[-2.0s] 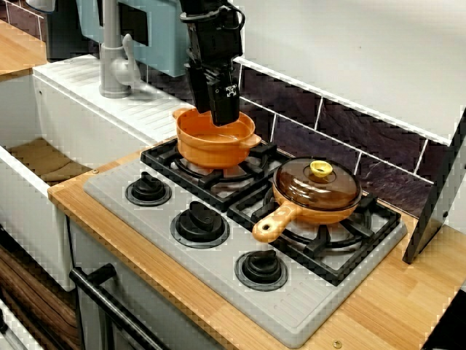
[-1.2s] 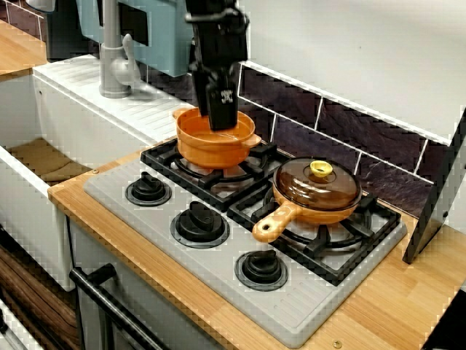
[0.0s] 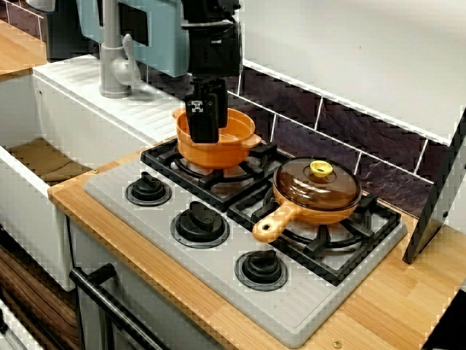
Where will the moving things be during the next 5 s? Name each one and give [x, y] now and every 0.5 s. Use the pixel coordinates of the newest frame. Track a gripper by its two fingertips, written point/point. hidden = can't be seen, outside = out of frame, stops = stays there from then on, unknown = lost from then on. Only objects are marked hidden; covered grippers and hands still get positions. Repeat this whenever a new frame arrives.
glass lid with yellow knob: [317, 184] [317, 184] [317, 184] [317, 184] [317, 184] [317, 184] [317, 184] [317, 184] [317, 184] [309, 167] [295, 140]
black robot gripper: [214, 126]/[205, 141] [236, 116]/[242, 132] [268, 103]/[288, 120] [296, 127]/[317, 148] [305, 143]/[327, 166] [307, 154]/[331, 178] [312, 159]/[336, 183] [314, 162]/[338, 187] [317, 166]/[335, 184] [311, 153]/[323, 164] [295, 127]/[307, 138]

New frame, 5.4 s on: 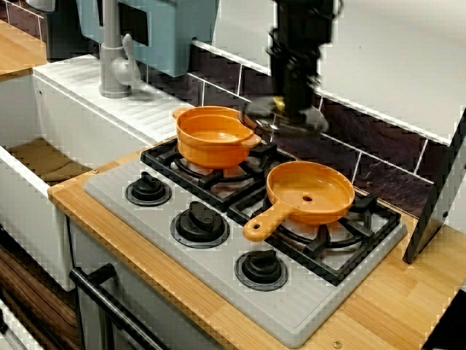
glass lid with yellow knob: [283, 117] [238, 103] [211, 99] [211, 109] [213, 115] [213, 120] stops
black robot gripper: [282, 106]/[294, 117] [237, 92]/[248, 101] [210, 87]/[221, 95] [209, 95]/[221, 103] [212, 101]/[223, 109] [210, 103]/[227, 116] [208, 94]/[228, 110] [217, 94]/[240, 110] [233, 102]/[260, 117] [248, 112]/[277, 128] [256, 131]/[288, 149]

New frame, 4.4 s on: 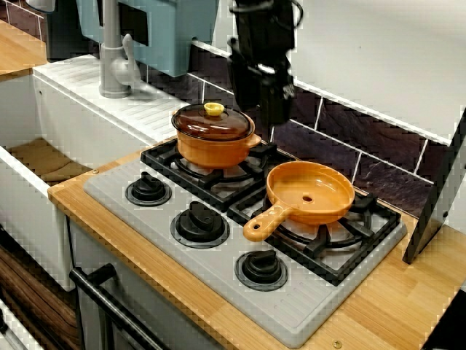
orange frying pan: [303, 198] [303, 198] [303, 198] [303, 198] [303, 198] [302, 197] [302, 197] [302, 197] [300, 183] [298, 165] [297, 140]
black robot gripper: [246, 108]/[275, 123] [255, 128]/[286, 145] [259, 147]/[293, 166] [259, 164]/[295, 185] [256, 202]/[288, 230] [255, 205]/[284, 231] [255, 207]/[280, 232] [254, 210]/[276, 233] [250, 195]/[271, 215] [246, 176]/[266, 192] [241, 151]/[262, 164]

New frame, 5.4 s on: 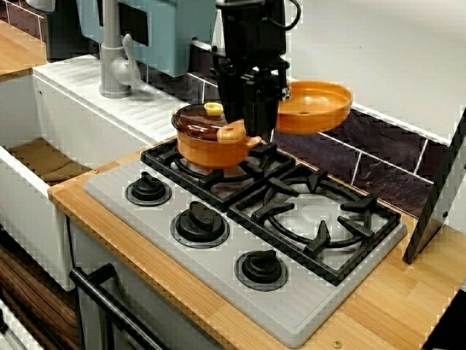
orange frying pan: [296, 111] [297, 85] [294, 62] [292, 38] [295, 31] [302, 38] [309, 86] [306, 118] [308, 146] [311, 164] [311, 174]
black robot gripper: [237, 123]/[258, 136] [234, 97]/[255, 109] [229, 75]/[249, 86] [223, 53]/[244, 64] [226, 47]/[246, 58] [234, 55]/[254, 66] [247, 99]/[265, 111] [247, 130]/[264, 144] [250, 156]/[265, 171] [252, 173]/[267, 188] [251, 182]/[266, 197]

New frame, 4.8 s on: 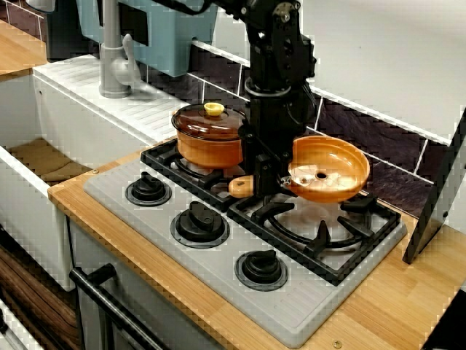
orange frying pan: [312, 171] [310, 178] [306, 183] [302, 188] [300, 191] stops
black robot gripper: [252, 180]/[267, 195] [249, 179]/[265, 195] [243, 159]/[261, 177] [236, 139]/[257, 158] [230, 117]/[253, 135] [218, 85]/[242, 101] [205, 59]/[230, 74] [207, 63]/[231, 78] [213, 77]/[236, 93] [208, 84]/[230, 101] [208, 95]/[229, 112]

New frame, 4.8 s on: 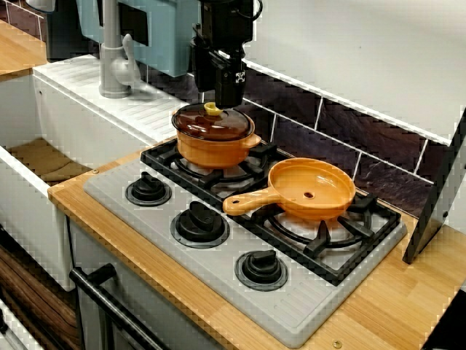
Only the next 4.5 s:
glass lid with yellow knob: [212, 122] [212, 122] [212, 122] [212, 122] [211, 123] [214, 119] [231, 117] [261, 129] [285, 146] [304, 160]
black robot gripper: [206, 90]/[228, 106] [209, 101]/[231, 117] [208, 104]/[229, 119] [207, 107]/[228, 121] [208, 110]/[223, 120] [213, 107]/[225, 115] [229, 104]/[242, 112] [257, 114]/[271, 125] [281, 131]/[295, 142] [301, 144]/[315, 156]

